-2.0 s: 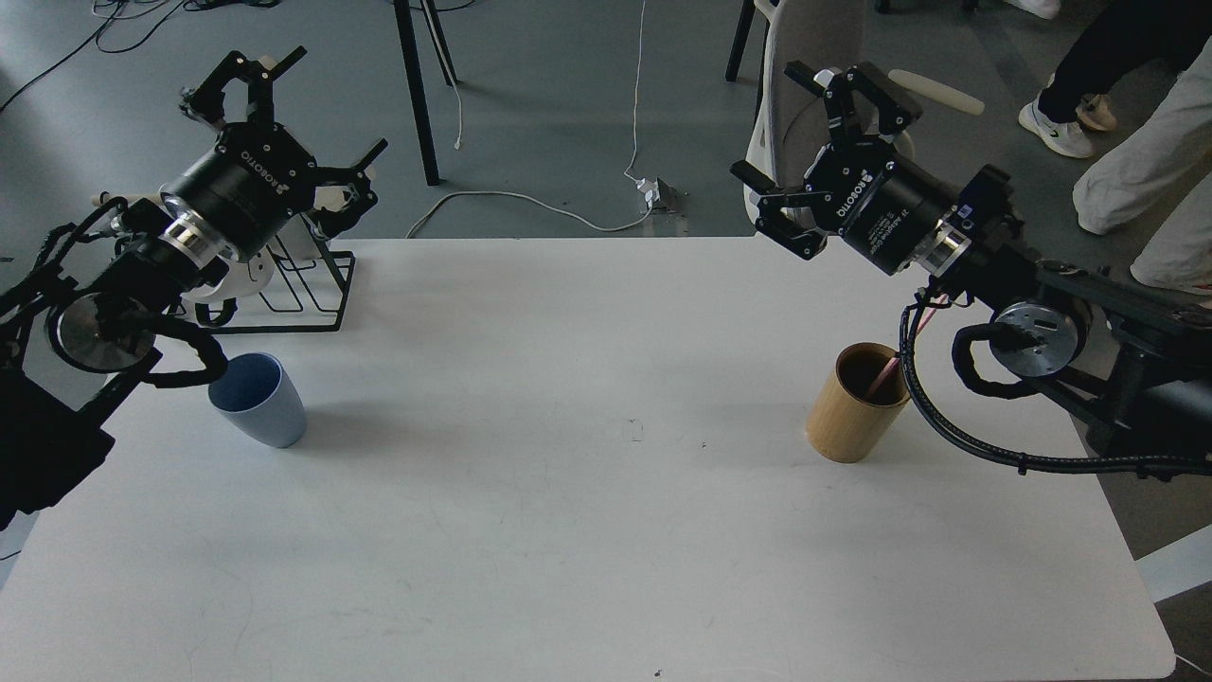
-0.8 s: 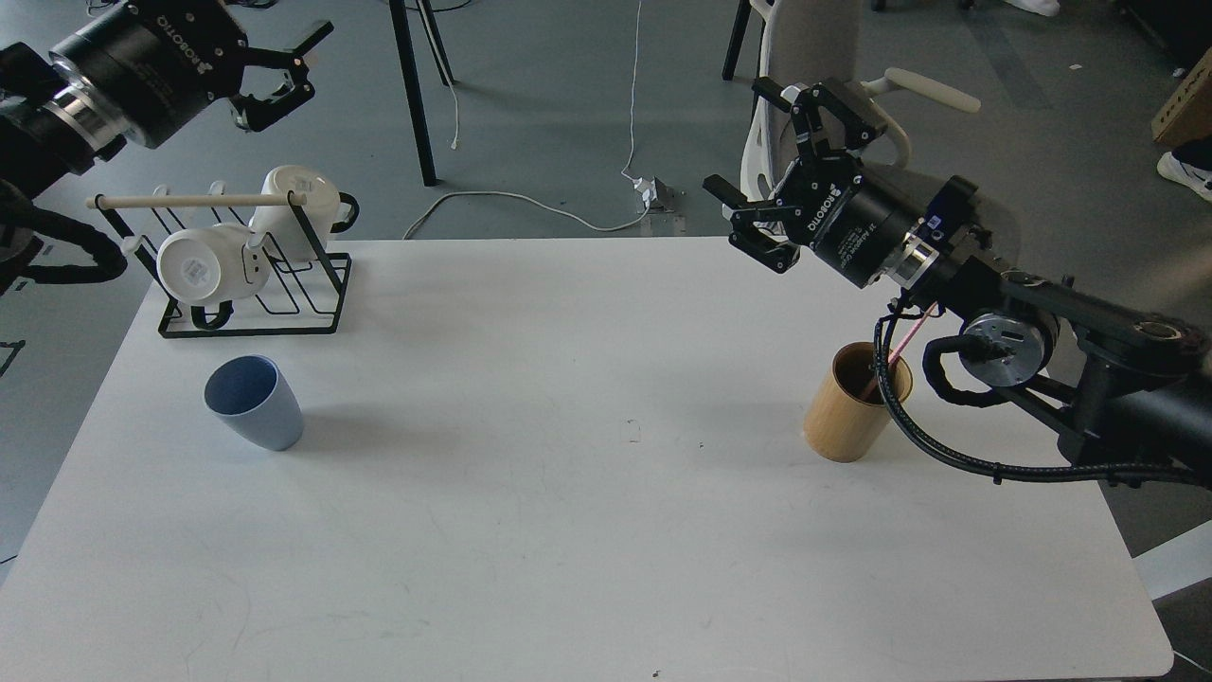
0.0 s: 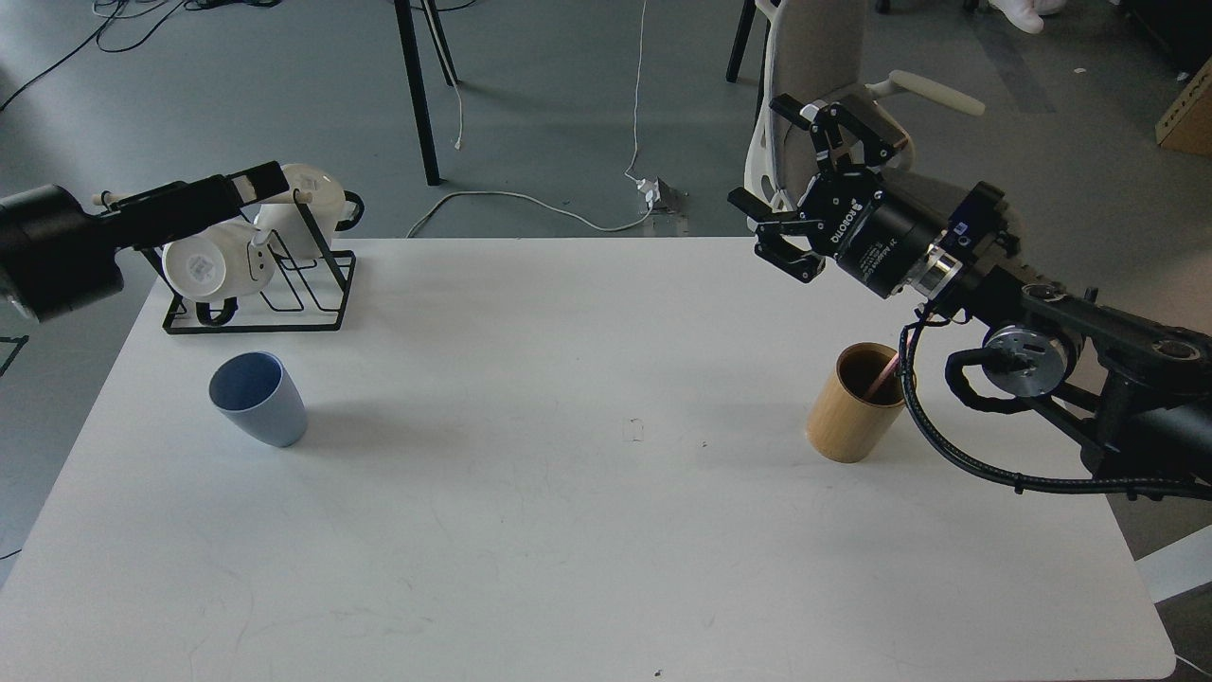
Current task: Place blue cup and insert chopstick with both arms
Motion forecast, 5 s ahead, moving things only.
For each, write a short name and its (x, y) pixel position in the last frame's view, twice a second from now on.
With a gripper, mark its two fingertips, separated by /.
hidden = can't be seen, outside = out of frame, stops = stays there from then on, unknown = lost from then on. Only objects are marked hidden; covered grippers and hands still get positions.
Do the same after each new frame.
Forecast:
blue cup: (258, 400) (258, 400) (258, 400) (258, 400) (258, 400) (254, 405) (311, 388) (480, 381) (573, 407) (585, 420) (585, 421)
robot's left gripper: (270, 178)/(226, 192) (172, 300)/(98, 277) (200, 363)/(133, 338) (218, 354)/(157, 336) (222, 372)/(169, 359) (205, 379)/(193, 376) (216, 371)/(216, 371) (462, 345)/(461, 344) (567, 371)/(566, 368) (584, 396)/(572, 375) (617, 389)/(585, 344)
robot's right gripper: (769, 96)/(728, 182) (774, 97)/(733, 182) (777, 107)/(738, 191) (779, 116)/(740, 199) (781, 124)/(743, 206) (782, 133)/(745, 214) (786, 144)/(749, 223) (904, 47)/(843, 126) (994, 14)/(914, 92) (994, 29)/(915, 105) (980, 44)/(904, 119)

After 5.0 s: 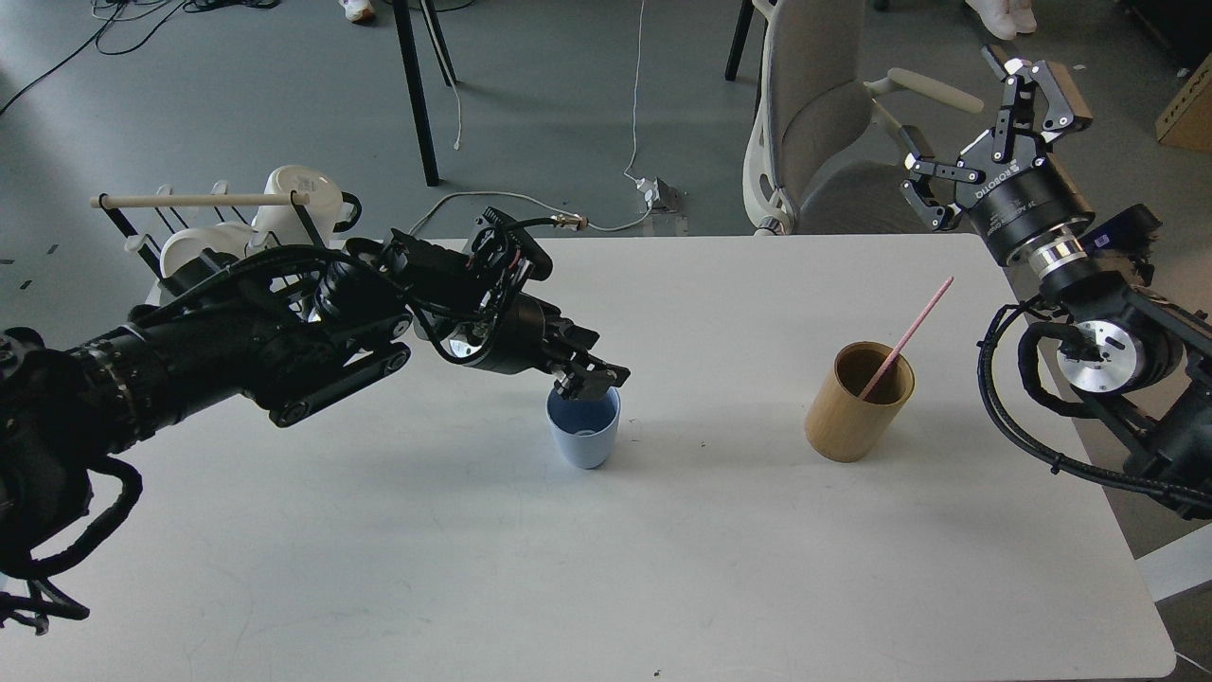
pink chopstick: (896, 354) (896, 354) (896, 354) (896, 354) (896, 354) (900, 350) (916, 303) (977, 97) (588, 181) (538, 284) (552, 311)
robot's left gripper: (618, 388)/(584, 343) (630, 182)/(594, 203) (421, 77)/(467, 145) (422, 132)/(472, 196) (420, 142)/(470, 205) (408, 141)/(462, 204) (410, 148)/(463, 211) (398, 189)/(445, 250) (353, 225)/(398, 283) (352, 233)/(397, 291) (353, 238)/(397, 296)
robot's right gripper: (980, 44)/(903, 119) outside/(949, 52) (1060, 139)/(1099, 168) (934, 267)/(967, 284) (893, 309)/(906, 315) (900, 317)/(906, 319) (917, 269)/(920, 270) outside (566, 136)/(568, 135) (512, 256)/(514, 254) (531, 275)/(533, 273)

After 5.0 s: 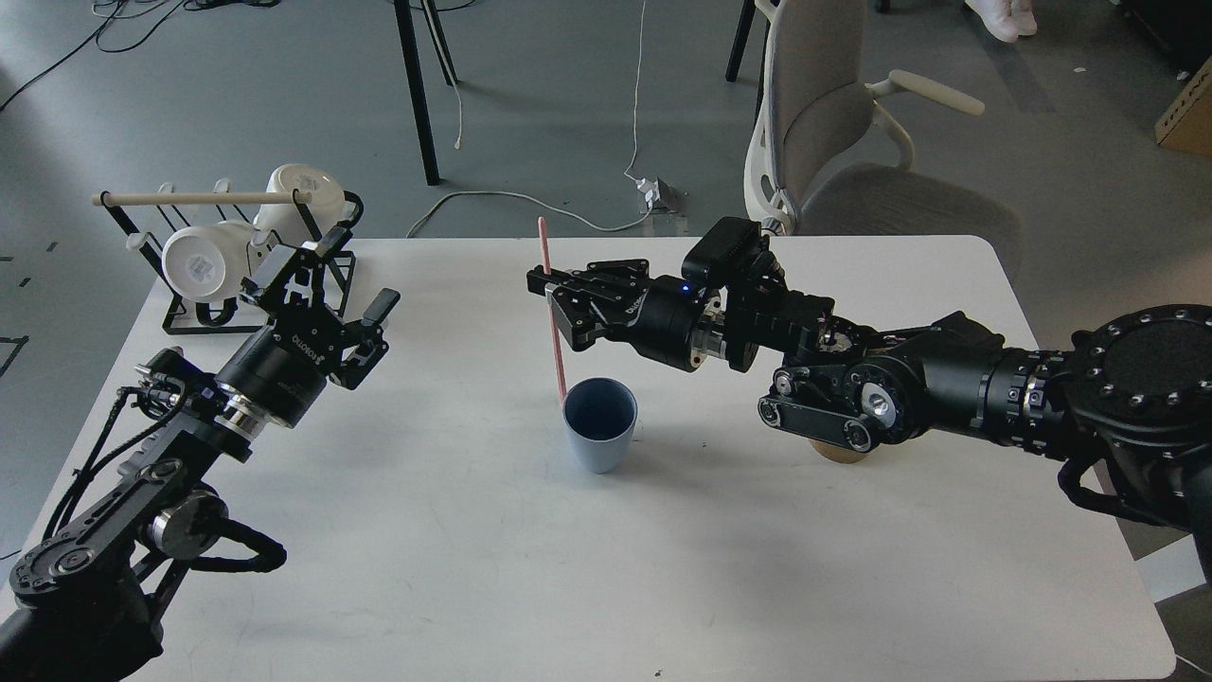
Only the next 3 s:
pink chopstick: (553, 313) (540, 282) (579, 277) (608, 292) (616, 354) (594, 375) (566, 401)
robot's left gripper: (353, 238)/(397, 296) (355, 241)/(398, 299) (356, 246)/(399, 303) (361, 247)/(403, 305) (366, 248)/(409, 306) (365, 244)/(408, 301) (312, 130)/(372, 193)
robot's right gripper: (528, 276)/(531, 275) (520, 241)/(522, 240) (580, 206)/(582, 205) (590, 249)/(592, 248) (590, 309)/(610, 297) (574, 240)/(624, 228) (789, 44)/(779, 119)

